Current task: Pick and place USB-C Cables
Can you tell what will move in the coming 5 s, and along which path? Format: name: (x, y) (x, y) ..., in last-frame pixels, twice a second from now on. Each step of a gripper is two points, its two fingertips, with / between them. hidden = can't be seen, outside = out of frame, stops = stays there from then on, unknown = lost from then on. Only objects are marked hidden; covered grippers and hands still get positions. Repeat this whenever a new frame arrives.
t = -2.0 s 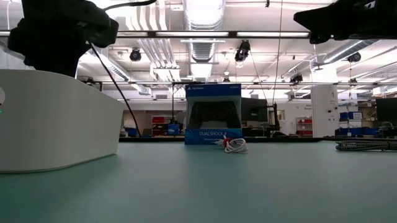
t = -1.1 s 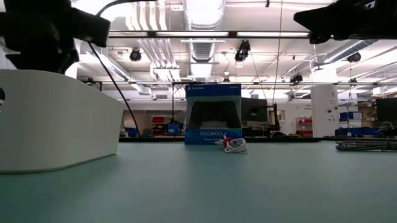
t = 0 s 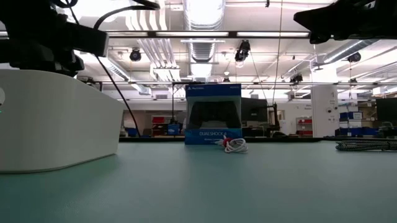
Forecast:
robot's left gripper: (61, 121)/(61, 121) (72, 119)/(71, 119) (74, 118)/(74, 119) (75, 117)/(73, 119) (79, 104)/(77, 104) (115, 64)/(115, 59) (166, 15)/(164, 7) outside outside outside outside
robot's right gripper: (293, 17)/(293, 17) (293, 17)/(293, 17) (293, 17)/(293, 17) (293, 17)/(293, 17) (293, 17)/(293, 17) (293, 17)/(293, 17) (294, 12)/(294, 12) (293, 27)/(293, 27) (292, 65)/(292, 65) (363, 115)/(363, 115) (371, 120)/(371, 120)

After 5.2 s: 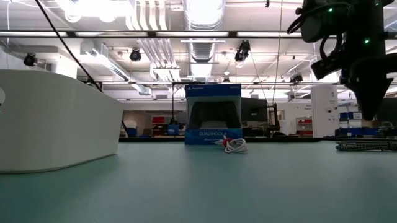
black and white braided cable: (370, 146) (370, 146) (370, 146) (370, 146) (369, 145) (368, 145) (330, 125) (275, 87) (239, 53) (225, 36) (222, 32)
robot's left gripper: outside outside outside outside outside outside outside outside outside outside (203, 9)/(207, 1)
robot's right gripper: (368, 121)/(368, 121) (372, 122)/(371, 123) (362, 129)/(361, 128) (370, 147)/(368, 144) (371, 158)/(369, 155) (367, 156)/(367, 156) (313, 126)/(313, 126) (256, 75)/(256, 75) (227, 46)/(227, 47) (223, 6)/(222, 7) (222, 5)/(222, 6)

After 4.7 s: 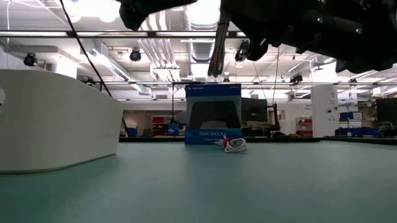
black and white braided cable: (221, 32) (222, 32) (222, 32) (222, 33) (222, 36) (206, 38) (156, 37) (84, 35) (48, 43) (48, 56) (51, 67)
robot's left gripper: outside (203, 15)/(209, 3) (214, 34)/(225, 18) (224, 34)/(232, 24) (228, 30)/(229, 28) (222, 35)/(223, 33) (177, 39)/(178, 37) (94, 39)/(96, 37) (29, 42)/(31, 41) (39, 62)/(42, 61) (56, 77)/(58, 76)
robot's right gripper: (221, 7)/(221, 8) (222, 5)/(222, 6) (222, 5)/(222, 6) (222, 6)/(222, 7) (222, 7)/(220, 12) outside/(220, 13) (240, 1)/(235, 13) (253, 15)/(247, 25) (255, 26)/(250, 35) (256, 28)/(251, 36) (256, 30)/(251, 37)

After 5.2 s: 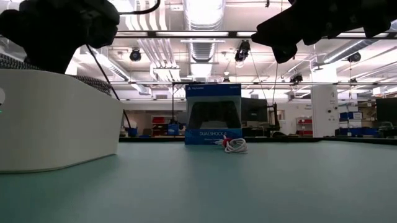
robot's left gripper: (52, 86)/(54, 86) (53, 103)/(55, 103) (57, 116)/(59, 115) (56, 122)/(59, 121) (53, 123)/(61, 121) (55, 96)/(63, 91) (124, 36)/(128, 27) (174, 6)/outside outside outside outside
robot's right gripper: (256, 30)/(251, 37) (256, 31)/(252, 38) (257, 33)/(252, 39) (257, 34)/(252, 40) (257, 34)/(252, 41) (257, 35)/(252, 41) (257, 33)/(252, 41) (260, 36)/(255, 44) (249, 81)/(248, 86) (234, 89)/(234, 93) (231, 96)/(234, 99)

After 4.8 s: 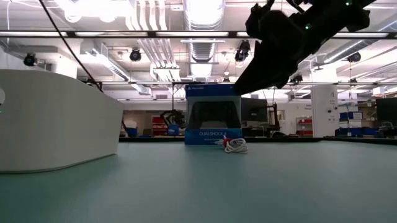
white cable with red strap: (233, 145) (233, 145) (232, 145) (232, 144) (227, 144) (220, 97) hidden hidden hidden hidden hidden
robot's right gripper: (233, 91)/(234, 94) (229, 100)/(233, 103) (232, 139)/(237, 136) (234, 153)/(239, 151) (238, 151)/(238, 151) (228, 108)/(228, 108) (212, 45)/(212, 45) outside outside outside outside

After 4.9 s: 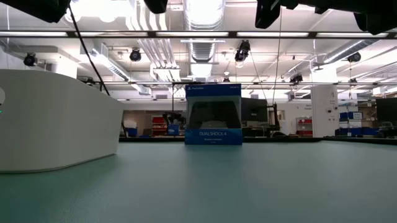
white cable with red strap: hidden hidden hidden (217, 1) (158, 20) (84, 45) (43, 59) (54, 69) hidden hidden hidden
robot's left gripper: outside outside outside outside outside (105, 39)/(106, 39) (61, 61)/(61, 60) (77, 71)/(78, 70) (73, 94)/(73, 93) (77, 116)/(77, 116) (78, 119)/(78, 119)
robot's right gripper: outside outside outside outside/(223, 1) outside/(242, 8) (251, 1)/(248, 13) (253, 9)/(250, 19) (258, 27)/(255, 35) (259, 29)/(255, 36) stops

